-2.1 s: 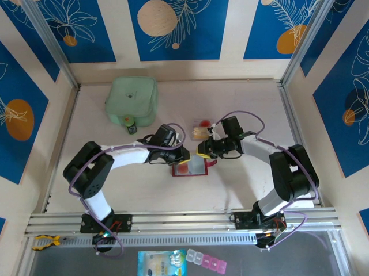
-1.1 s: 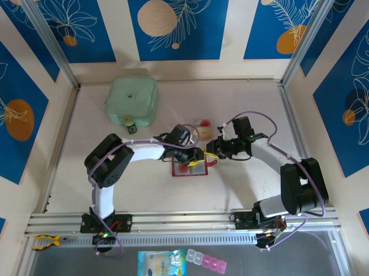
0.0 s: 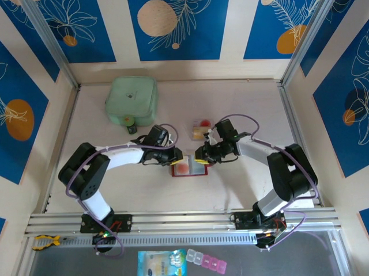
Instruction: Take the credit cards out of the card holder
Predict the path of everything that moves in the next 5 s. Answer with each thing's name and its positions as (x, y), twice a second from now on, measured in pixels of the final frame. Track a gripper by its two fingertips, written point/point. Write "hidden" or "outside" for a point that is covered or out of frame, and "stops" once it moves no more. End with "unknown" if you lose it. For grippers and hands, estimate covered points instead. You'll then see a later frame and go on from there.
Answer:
robot's left gripper: (180, 159)/(183, 158) (176, 163)/(177, 163) (175, 165)/(175, 164) (174, 165)/(175, 165) (174, 165)/(175, 165) (174, 166)/(175, 165) (174, 165)/(175, 165) (177, 162)/(177, 162) (178, 165)/(178, 165) stops
robot's right gripper: (197, 155)/(201, 156) (190, 157)/(193, 158) (187, 158)/(191, 159) (188, 159)/(192, 160) (187, 160)/(190, 160) (188, 159)/(192, 159) (191, 158)/(194, 159) (192, 155)/(196, 156) (191, 155)/(195, 155) (190, 158)/(194, 159) (189, 158)/(193, 159)

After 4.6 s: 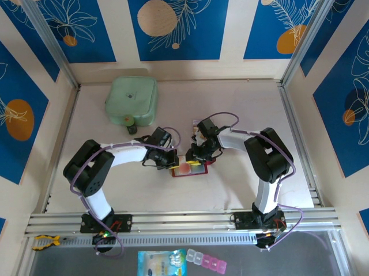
red and white credit card: (183, 165) (183, 165) (183, 165) (186, 165) (191, 165) (193, 163) (197, 156) (201, 141) (202, 125) stops
robot's left gripper: (178, 165)/(178, 165) (178, 165)/(178, 165) (178, 165)/(178, 165) (177, 165)/(178, 165) (177, 165)/(178, 165) (177, 166)/(178, 165) (177, 166)/(178, 165) (177, 163)/(178, 162) (175, 158)/(176, 158) (171, 160)/(172, 159) (170, 160)/(172, 160)
robot's right gripper: (190, 158)/(194, 159) (190, 159)/(193, 159) (191, 159)/(192, 159) (194, 158)/(195, 158) (201, 159)/(201, 159) (202, 157)/(202, 157) (205, 149)/(205, 149) (212, 135)/(212, 135) (214, 117)/(214, 117) (212, 113)/(212, 113) (212, 115)/(213, 113)

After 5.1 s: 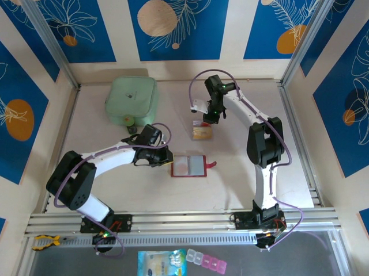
robot's left gripper: (170, 160)/(172, 160) (170, 163)/(171, 162) (172, 162)/(172, 162) (171, 166)/(171, 166) (171, 167)/(171, 166) (171, 167)/(171, 166) (171, 167)/(171, 166) (171, 167)/(171, 167) (171, 164)/(172, 164) (179, 164)/(183, 162) (180, 166)/(185, 165)
robot's right gripper: (212, 117)/(213, 115) (205, 118)/(205, 118) (192, 137)/(192, 137) (188, 148)/(188, 148) (182, 156)/(186, 157) (181, 159)/(185, 160) (185, 160)/(189, 161) (189, 161)/(193, 162) (192, 162)/(194, 163) stops

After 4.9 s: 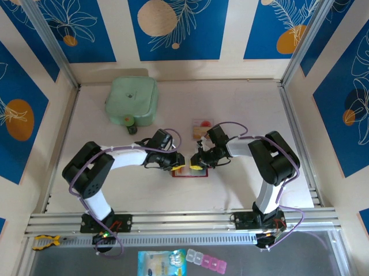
robot's left gripper: (181, 166)/(185, 164) (182, 166)/(185, 164) (184, 164)/(187, 162) (190, 161)/(194, 160) (199, 160)/(204, 158) (201, 164)/(206, 162) (200, 161)/(205, 159) (185, 159)/(189, 157) (177, 161)/(180, 160) (175, 165)/(176, 165) (176, 165)/(176, 165)
robot's right gripper: (193, 162)/(194, 163) (193, 162)/(194, 163) (194, 158)/(195, 158) (204, 150)/(206, 151) (212, 148)/(214, 149) (213, 148)/(215, 149) (211, 149)/(213, 150) (201, 153)/(203, 154) (192, 155)/(194, 155) (190, 156)/(193, 157) (190, 157)/(192, 158)

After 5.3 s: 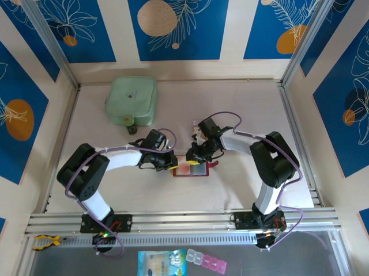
red and white credit card: (183, 166) (183, 166) (183, 166) (183, 166) (183, 166) (188, 167) (192, 167) (193, 167) (193, 167) (194, 161) (198, 153)
robot's right gripper: (190, 157)/(192, 158) (192, 159)/(195, 160) (190, 159)/(193, 160) (190, 159)/(191, 160) (193, 160)/(193, 160) (196, 159)/(196, 159) (201, 160)/(201, 160) (202, 159)/(202, 159) (198, 161)/(200, 161) (200, 160)/(200, 160) (205, 148)/(205, 148)

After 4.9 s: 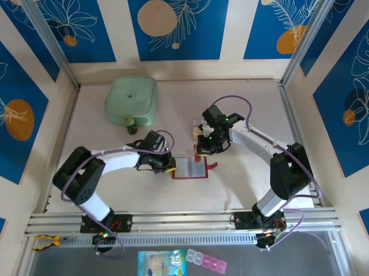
red and white credit card: (197, 154) (202, 151) (207, 147) (212, 141) (209, 125) (204, 121) (204, 121) (203, 118) (203, 119) (203, 123) (203, 124)
robot's left gripper: (174, 168)/(176, 167) (174, 164)/(176, 164) (173, 163)/(175, 162) (171, 161)/(173, 160) (169, 161)/(172, 160) (168, 160)/(170, 159) (167, 161)/(170, 160) (167, 161)/(170, 160) (167, 161)/(170, 160) (165, 161)/(169, 159) (141, 152)/(159, 146)
robot's right gripper: (204, 148)/(204, 148) (209, 147)/(209, 147) (215, 144)/(215, 144) (219, 137)/(219, 137) (219, 121)/(219, 121) (215, 116)/(215, 116) (214, 118)/(214, 118) (213, 112)/(213, 112) (214, 115)/(214, 115) (214, 118)/(215, 115) (218, 118)/(227, 108)

